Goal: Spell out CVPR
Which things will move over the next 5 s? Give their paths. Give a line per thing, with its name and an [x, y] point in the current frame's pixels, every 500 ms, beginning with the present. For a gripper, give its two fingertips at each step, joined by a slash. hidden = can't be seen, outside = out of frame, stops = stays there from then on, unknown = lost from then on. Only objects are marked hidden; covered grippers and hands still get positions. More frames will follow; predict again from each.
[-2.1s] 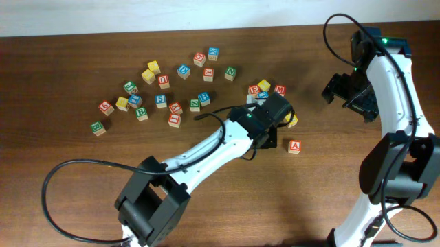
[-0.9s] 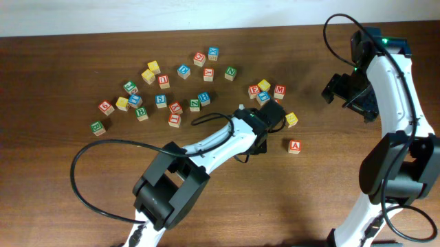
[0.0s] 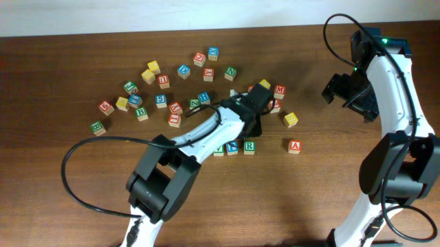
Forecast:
robot's left gripper: [237, 129]/[251, 128] [152, 97]/[183, 82] [105, 118]/[139, 100] [119, 165]/[150, 147] [132, 150]/[167, 138] [144, 141]/[156, 137] [156, 135]/[156, 135] [179, 153]/[179, 153] [182, 154]/[182, 154] [185, 153]/[185, 153] [193, 154]/[193, 154]
robot's right gripper: [330, 103]/[360, 119] [330, 103]/[360, 119] [330, 102]/[360, 119] [328, 101]/[358, 118] [310, 110]/[345, 122] [267, 136]/[297, 139] [276, 136]/[279, 136] [273, 146]/[273, 146] [268, 146]/[268, 146] [268, 147]/[268, 147] [257, 147]/[257, 147]

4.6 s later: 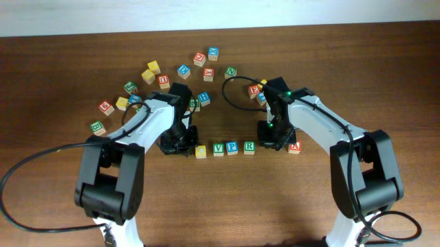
yellow C block: [201, 152] [204, 151] [207, 151] [210, 151] [210, 150] [210, 150] [210, 150] [210, 150] [210, 150] hidden hidden
green R block: [249, 148] [247, 148] [243, 148] stops
robot's left gripper: [188, 154]/[188, 154] [194, 155]/[194, 155] [199, 153]/[199, 153] [203, 152]/[203, 152] [197, 150]/[197, 150] [158, 147]/[158, 147] [158, 148]/[158, 148] [165, 148]/[165, 148] [184, 152]/[184, 152] [210, 168]/[210, 168] [209, 164]/[209, 164]
robot's right gripper: [267, 147]/[267, 147] [255, 147]/[255, 147] [252, 147]/[252, 147] [247, 147]/[247, 147] [257, 140]/[257, 140] [225, 132]/[225, 132] [225, 141]/[225, 141] [232, 127]/[232, 127] [275, 130]/[276, 130] [283, 127]/[283, 127] [283, 126]/[283, 126]

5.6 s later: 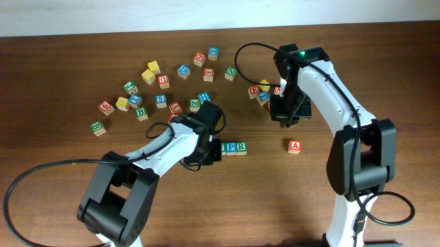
robot's left gripper: [210, 161]/[210, 161] [190, 150]/[190, 150] [190, 151]/[190, 151] [202, 151]/[202, 151] [201, 152]/[201, 152] [201, 151]/[201, 151] [200, 151]/[200, 151] [175, 137]/[175, 137] [149, 149]/[185, 141] stops
robot's right gripper: [283, 126]/[283, 126] [273, 146]/[274, 146] [253, 151]/[253, 151] [246, 151]/[246, 151] [245, 149]/[246, 149] [246, 150]/[246, 150] [246, 150]/[246, 150] [286, 141]/[286, 141] [319, 199]/[359, 198] [330, 198]/[372, 199] [316, 174]/[353, 171]

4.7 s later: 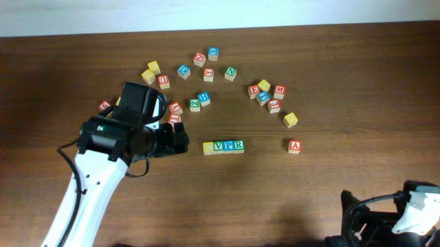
robot's left gripper: [149, 149]/[185, 141] [148, 149]/[184, 141] [148, 149]/[184, 141] [148, 149]/[184, 141] [148, 149]/[184, 141] [148, 149]/[184, 141] [148, 149]/[184, 141] [143, 146]/[180, 139] [127, 148]/[167, 153] [126, 148]/[165, 158] [127, 149]/[165, 158]
robot's right gripper: [343, 192]/[388, 195] [309, 166]/[345, 160] [303, 153]/[339, 143] [300, 152]/[335, 145] [306, 150]/[341, 147] stops

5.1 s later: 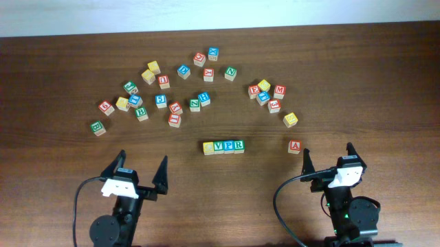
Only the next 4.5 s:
robot's left gripper: [125, 151]/[162, 156] [111, 157]/[148, 156] stops

